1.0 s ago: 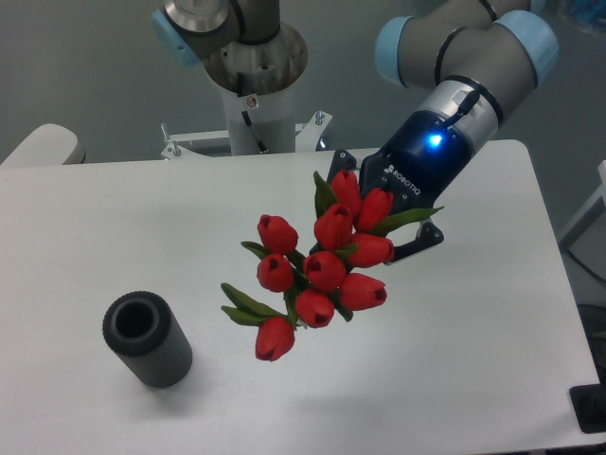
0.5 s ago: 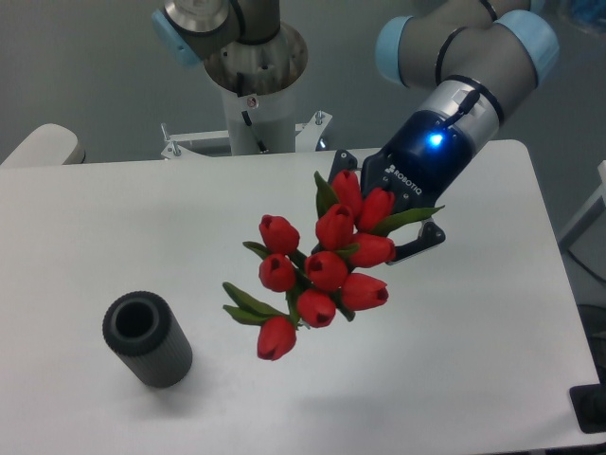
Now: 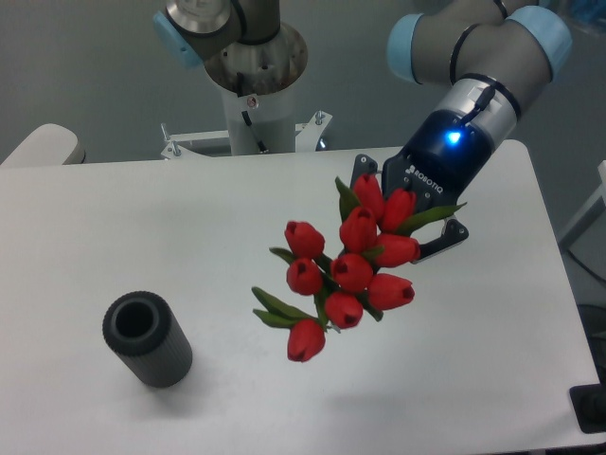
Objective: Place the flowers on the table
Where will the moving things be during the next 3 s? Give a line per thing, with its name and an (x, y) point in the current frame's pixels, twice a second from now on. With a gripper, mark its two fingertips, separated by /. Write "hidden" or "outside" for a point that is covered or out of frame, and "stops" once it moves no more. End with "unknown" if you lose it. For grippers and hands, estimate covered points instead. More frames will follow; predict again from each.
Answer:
red tulip bouquet: (351, 266) (356, 294) (353, 289) (339, 294) (330, 312) (328, 314) (320, 293)
gripper: (367, 276)/(340, 255) (379, 301)/(354, 286) (392, 281)/(370, 269) (357, 290)/(342, 277) (338, 314)/(328, 299) (346, 329)/(321, 288) (351, 348)/(319, 306)

